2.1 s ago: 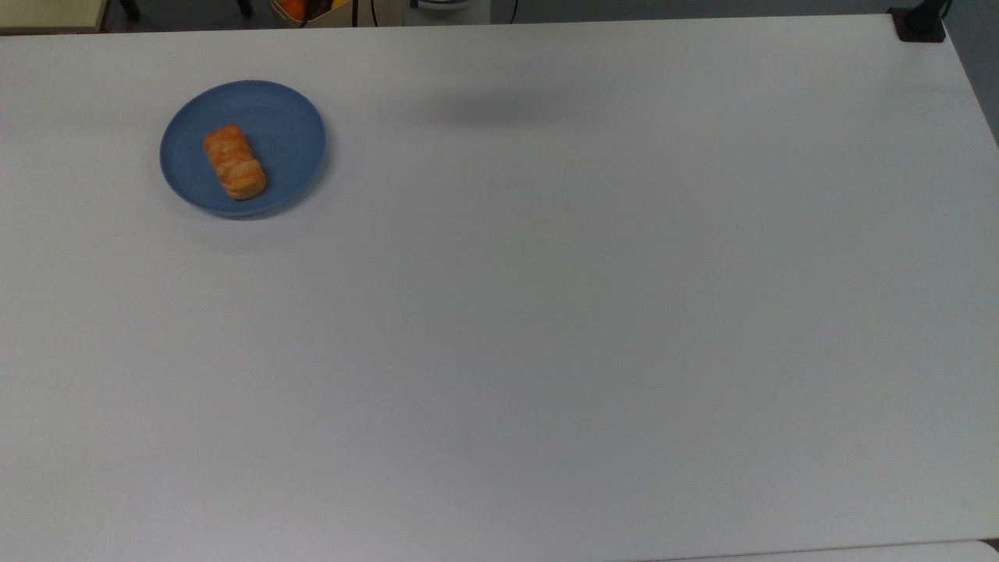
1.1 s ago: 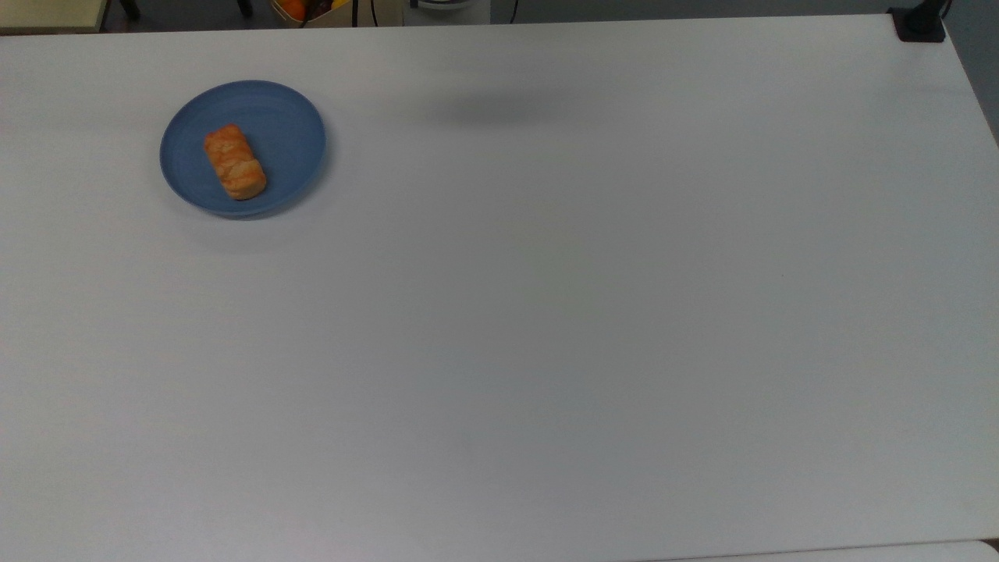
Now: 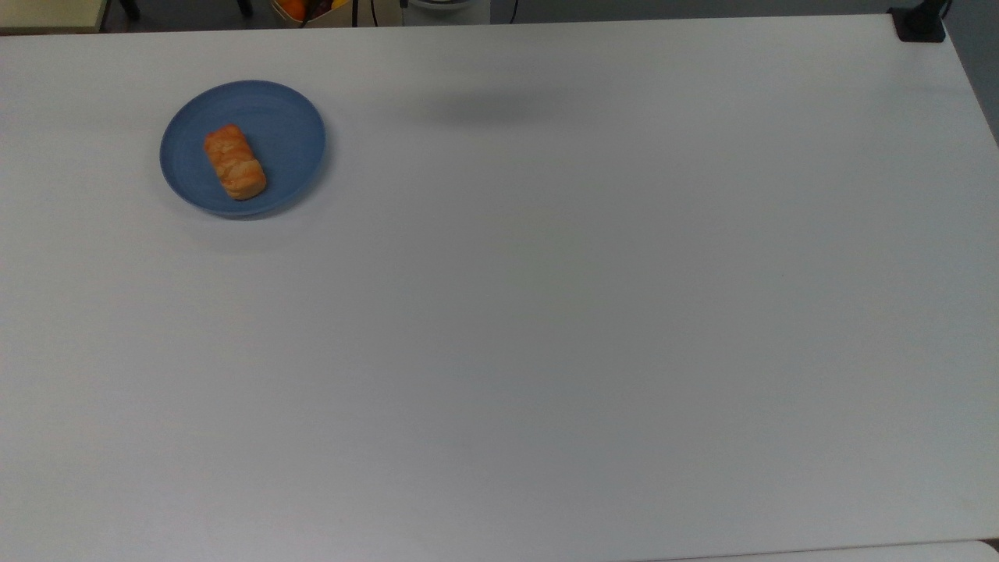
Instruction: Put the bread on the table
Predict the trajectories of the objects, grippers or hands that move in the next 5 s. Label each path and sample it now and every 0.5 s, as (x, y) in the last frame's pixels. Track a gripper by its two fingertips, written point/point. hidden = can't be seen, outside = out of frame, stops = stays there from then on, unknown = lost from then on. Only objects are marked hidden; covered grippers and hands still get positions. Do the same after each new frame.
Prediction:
golden-brown bread: (236, 162) (236, 162) (236, 162) (236, 162) (236, 162) (236, 162) (236, 162) (235, 163) (233, 163) (220, 135) (183, 79)
gripper: outside/(400, 0) outside outside (146, 28)/(226, 19) (166, 90)/(238, 80) (181, 139)/(247, 128) (196, 162)/(258, 150) (210, 167)/(254, 159) (223, 168)/(243, 164) (215, 137)/(230, 134) (180, 80)/(196, 78)

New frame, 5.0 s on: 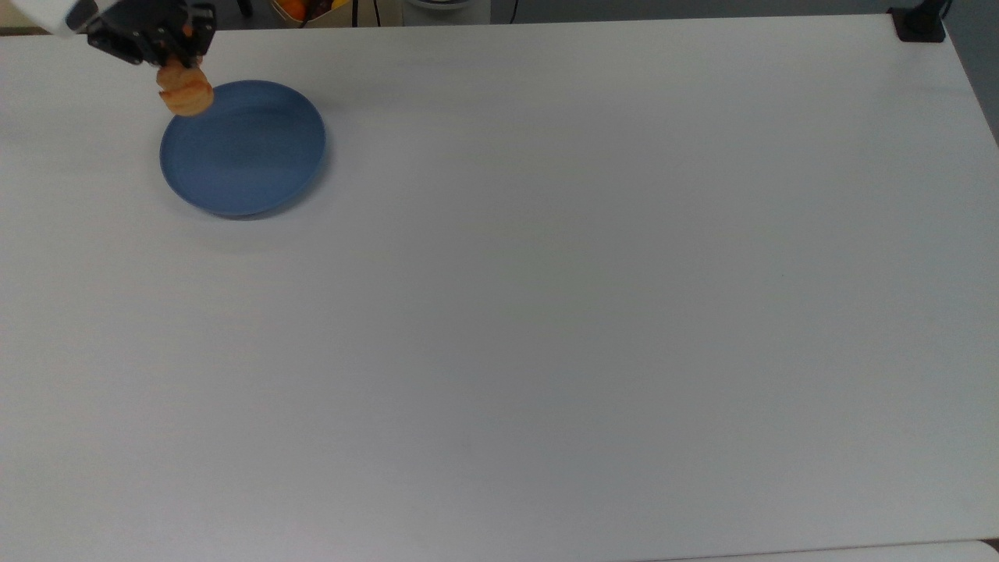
golden-brown bread: (180, 73) (216, 92) (338, 181) (485, 253) (575, 299) (620, 323) (624, 328) stops
gripper: (176, 74)/(192, 72) (210, 85)/(228, 86) (333, 179)/(351, 182) (470, 247)/(487, 249) (571, 303)/(589, 304) (605, 327)/(624, 328) (605, 327)/(636, 328) (590, 323)/(651, 324) (590, 321)/(661, 322) (569, 269)/(644, 273) (448, 163)/(528, 168)

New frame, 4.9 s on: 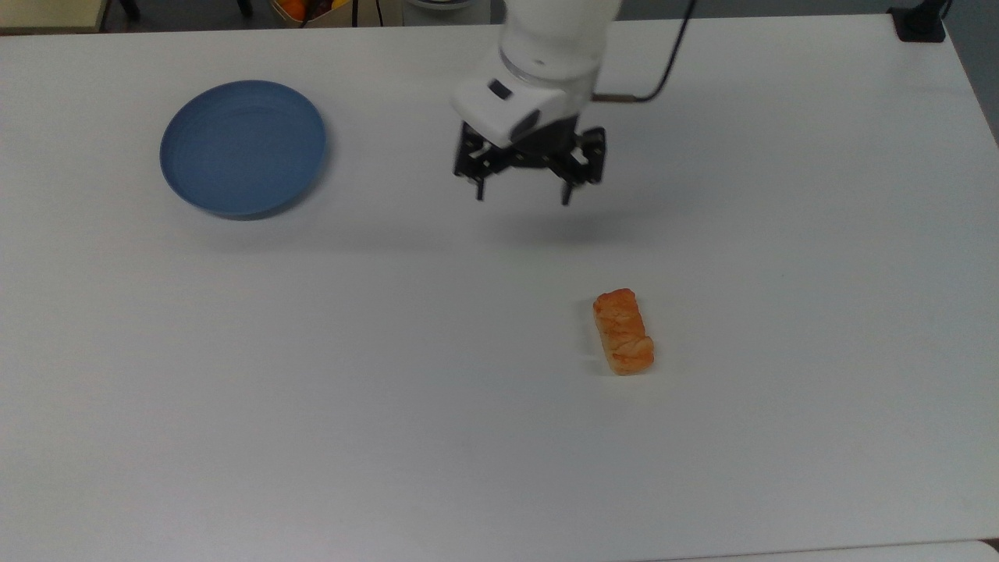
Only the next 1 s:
gripper: (482, 192)/(560, 197) (345, 75)/(429, 78) (281, 8)/(367, 15)

